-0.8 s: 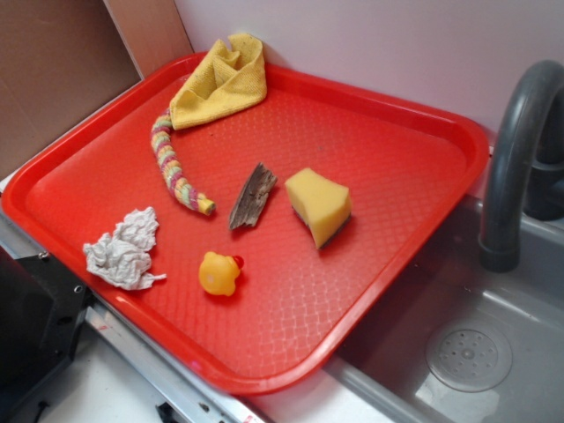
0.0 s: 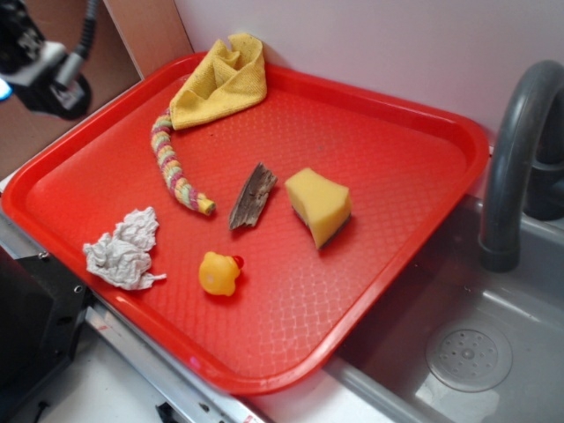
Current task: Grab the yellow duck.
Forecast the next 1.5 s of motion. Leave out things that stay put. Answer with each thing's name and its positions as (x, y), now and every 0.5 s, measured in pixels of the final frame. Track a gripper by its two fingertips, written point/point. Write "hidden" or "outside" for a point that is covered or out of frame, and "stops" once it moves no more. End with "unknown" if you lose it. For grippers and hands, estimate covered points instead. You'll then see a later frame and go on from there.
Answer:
robot's right gripper: (37, 108)/(94, 123) (129, 190)/(187, 212) (192, 252)/(247, 282) (211, 278)/(262, 314)

